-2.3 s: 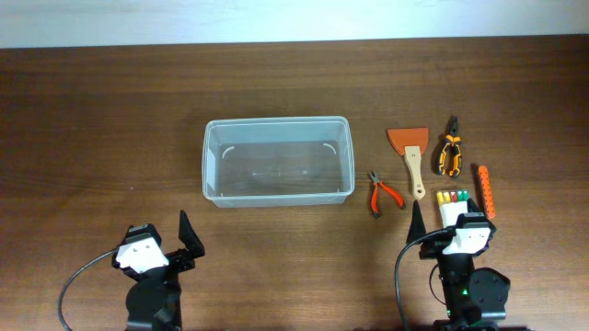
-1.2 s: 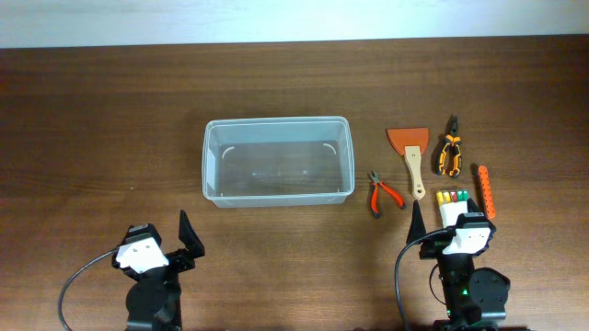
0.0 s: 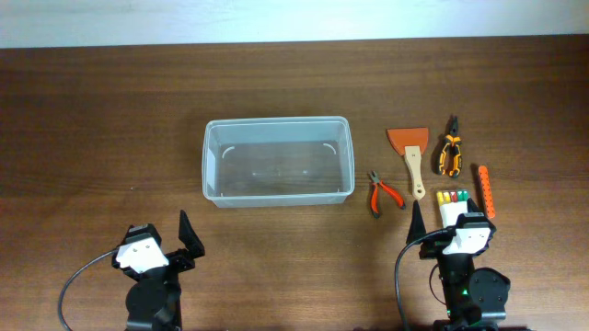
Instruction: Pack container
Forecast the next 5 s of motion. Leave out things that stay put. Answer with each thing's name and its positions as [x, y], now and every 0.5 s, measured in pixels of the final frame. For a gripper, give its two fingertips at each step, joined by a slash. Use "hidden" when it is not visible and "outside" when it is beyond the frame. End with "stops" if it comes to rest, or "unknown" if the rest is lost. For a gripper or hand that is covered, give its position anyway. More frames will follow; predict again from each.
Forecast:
robot's right gripper: [417, 203]/[466, 200] [413, 202]/[461, 198] [437, 176]/[490, 178] [411, 153]/[457, 156] [406, 165]/[435, 164] [405, 162]/[437, 160] [405, 162]/[437, 160] [406, 164]/[435, 162] [400, 174]/[428, 172] [402, 172]/[425, 171] [407, 175]/[417, 175]

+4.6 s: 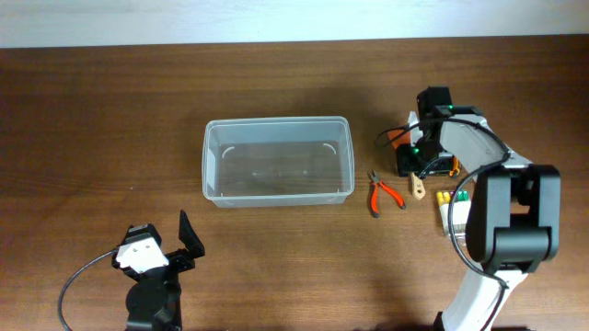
orange scraper with wooden handle: [410, 158] [410, 158] [421, 116] [336, 68] [269, 149] [271, 175] [269, 167] [269, 167] [272, 176] [274, 182] [274, 182]
robot's right gripper: [401, 174]/[424, 173] [410, 175]/[415, 175] [422, 133]/[426, 133] [355, 92]/[358, 89] [294, 151]/[294, 147] [293, 175]/[292, 171] [286, 170]/[286, 166] [289, 174]/[289, 170] [293, 196]/[295, 164] [301, 133]/[322, 103] [402, 115]/[419, 108]

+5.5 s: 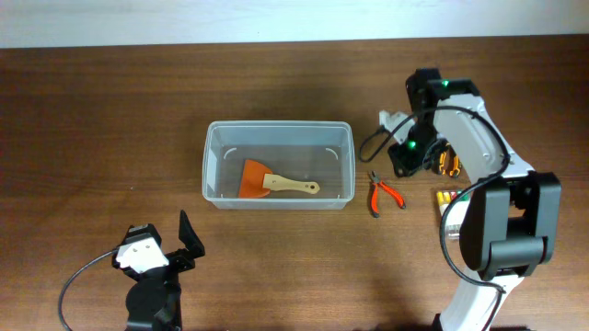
small red-handled cutters: [385, 193] [385, 193] [385, 193] [385, 193] [385, 193] [385, 191] [380, 183] [356, 162] [331, 141] [305, 154] [294, 169]
robot's right gripper: [398, 175]/[409, 168] [394, 190]/[403, 186] [389, 196]/[399, 190] [388, 195]/[399, 189] [388, 194]/[399, 189] [391, 193]/[395, 191] [394, 192]/[394, 192] [400, 129]/[401, 129] [340, 136]/[340, 136] [303, 143]/[303, 142] [298, 167]/[298, 165]

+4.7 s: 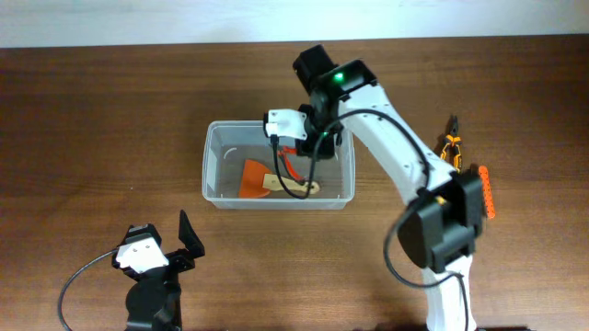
small red-handled cutters: [294, 159] [294, 176] stops
robot's right gripper: [299, 153]/[299, 152] [297, 170]/[296, 161] [296, 159]/[301, 137] [418, 92]/[444, 84] [437, 130]/[455, 130] [414, 144]/[451, 146] [427, 140]/[439, 141] [434, 141]/[448, 144] [434, 152]/[448, 155] stops

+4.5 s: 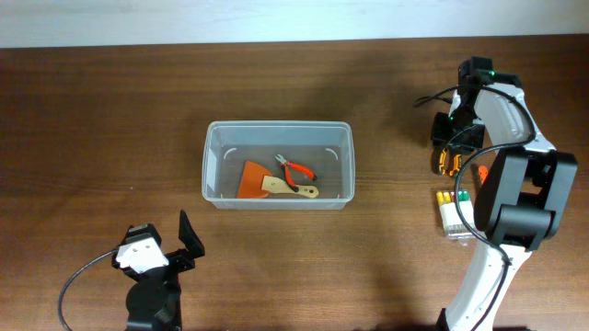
orange and black long-nose pliers: [450, 149] [451, 148] [452, 148] [454, 142] [439, 112] [358, 65] [269, 102] [275, 133] [280, 165] [283, 161] [283, 159]
robot's right gripper: [436, 148]/[450, 152] [434, 152]/[448, 155] [434, 156]/[446, 159] [439, 157]/[441, 158] [451, 102]/[454, 102] [362, 76]/[364, 74] [272, 124]/[272, 122] [285, 164]/[286, 162] [291, 181]/[291, 179] [293, 182]/[305, 155] [389, 104]/[418, 85]

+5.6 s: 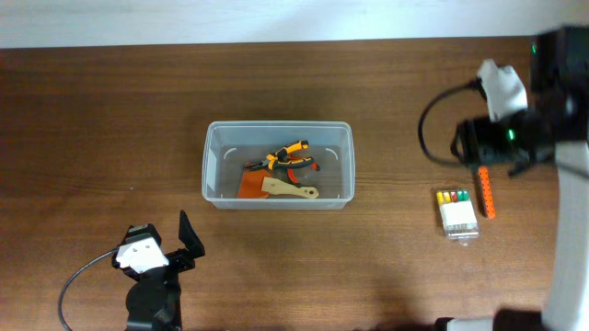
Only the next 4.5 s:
clear pack of multicoloured tools: [457, 215] [457, 215] [457, 215] [457, 215] [457, 215] [458, 215] [459, 215] [456, 183] [404, 127] [308, 133]
robot's right gripper: [453, 149]/[486, 142] [455, 196]/[497, 194] [437, 210]/[481, 206] [441, 204]/[485, 206] [444, 201]/[484, 205] [439, 204]/[478, 208] [437, 209]/[469, 212] [439, 191]/[465, 193] [394, 96]/[423, 87] [286, 138]/[302, 111]

